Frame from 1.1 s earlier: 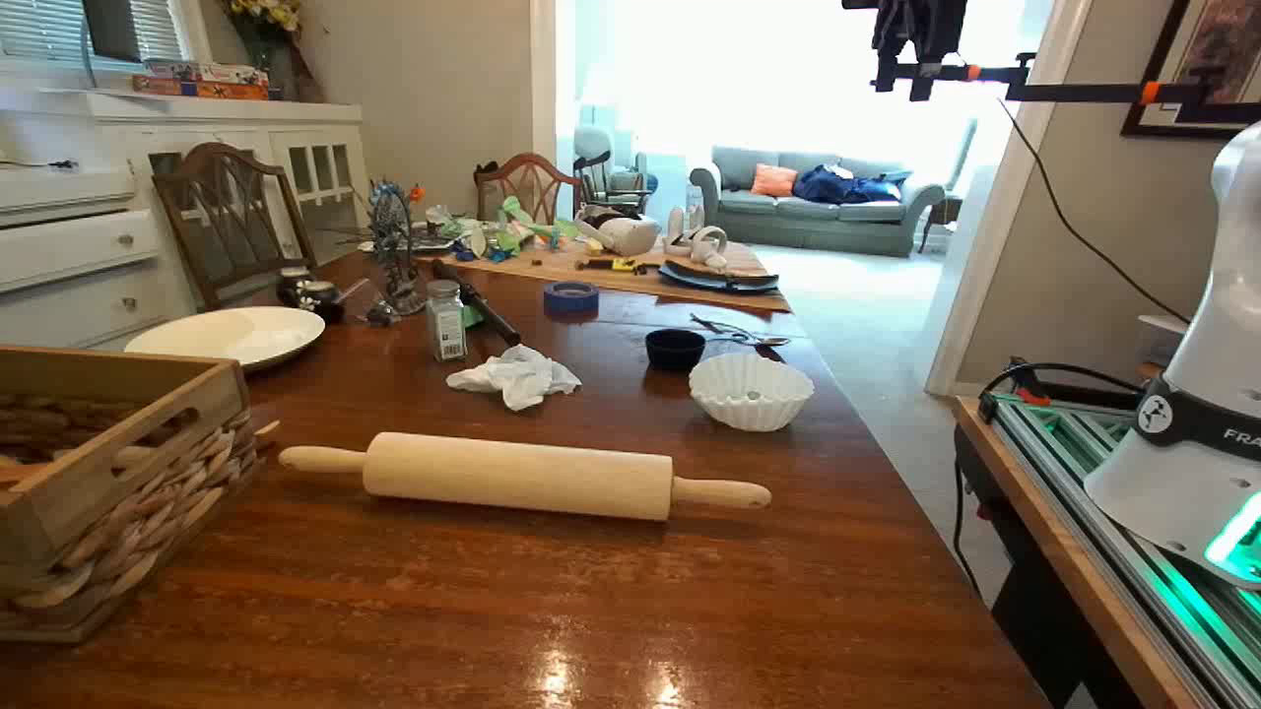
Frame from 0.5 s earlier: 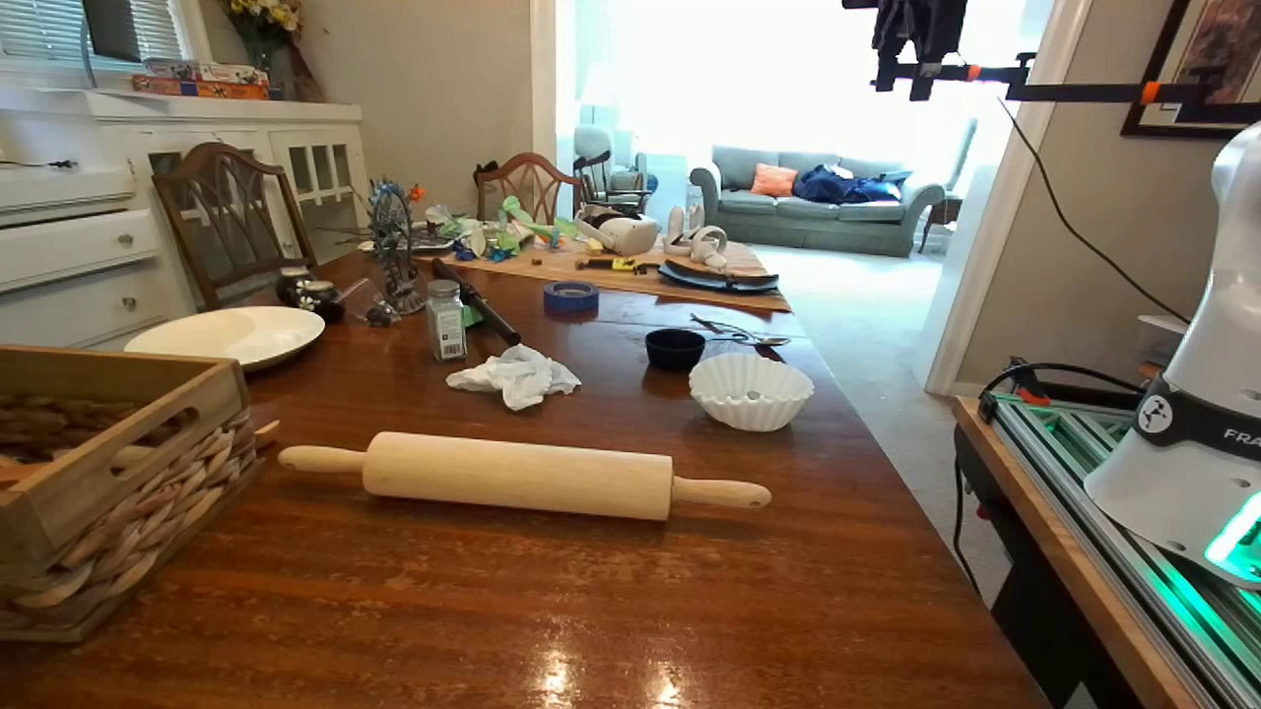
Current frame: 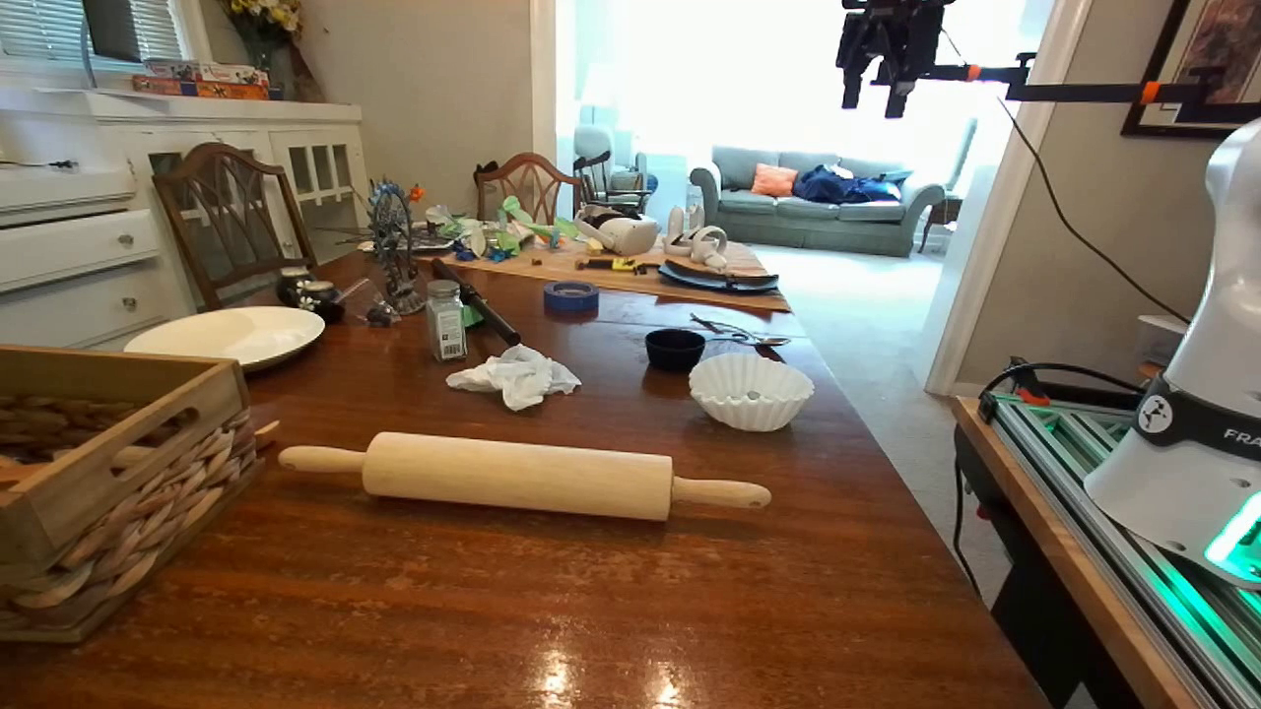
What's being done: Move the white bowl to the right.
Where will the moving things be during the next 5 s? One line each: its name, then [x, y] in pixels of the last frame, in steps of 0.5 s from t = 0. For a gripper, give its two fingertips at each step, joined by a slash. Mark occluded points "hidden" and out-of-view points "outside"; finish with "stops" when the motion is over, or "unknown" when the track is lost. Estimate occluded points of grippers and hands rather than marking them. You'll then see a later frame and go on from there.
white fluted paper bowl: [751, 392] [751, 392] [751, 392] [751, 392] [751, 392] [751, 392] [751, 392] [751, 392] [751, 392] [746, 390] [723, 380]
gripper: [849, 111]/[890, 120] [757, 167]/[810, 178] [724, 238]/[787, 240] [710, 295]/[771, 297] [702, 317]/[757, 322] [699, 324]/[755, 329] [679, 354]/[734, 360] [677, 371]/[718, 376] [681, 379]/[700, 381] [687, 384]/[688, 384] [677, 358]/[677, 358]

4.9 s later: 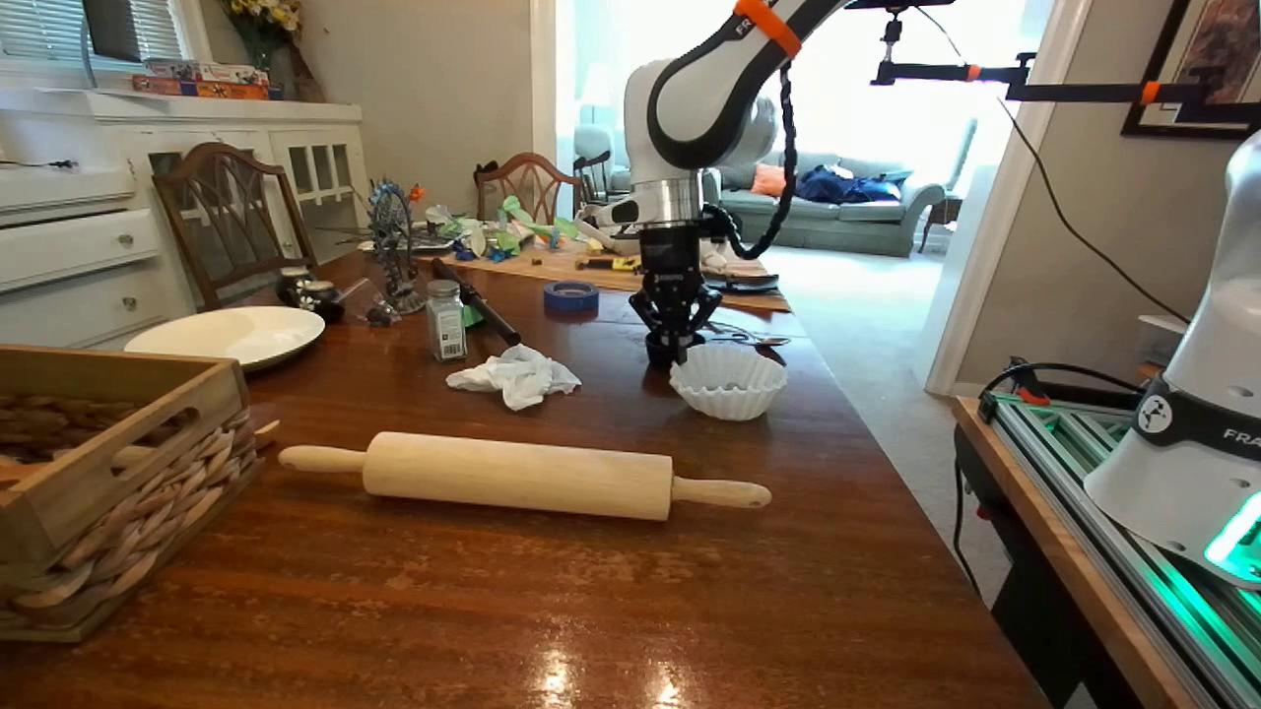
white fluted paper bowl: [727, 380] [698, 376] [656, 378] [626, 370] [599, 348] [597, 335] [599, 327] [602, 319] [605, 311] stops
gripper: [679, 363]/[679, 363] [664, 342]/[665, 342] [629, 350]/[629, 350] [608, 341]/[608, 341] [602, 318]/[602, 318] [616, 312]/[616, 312] [630, 305]/[629, 305] [639, 300]/[638, 299] [643, 294]/[628, 288] [688, 283]/[653, 287] [698, 268]/[678, 292]

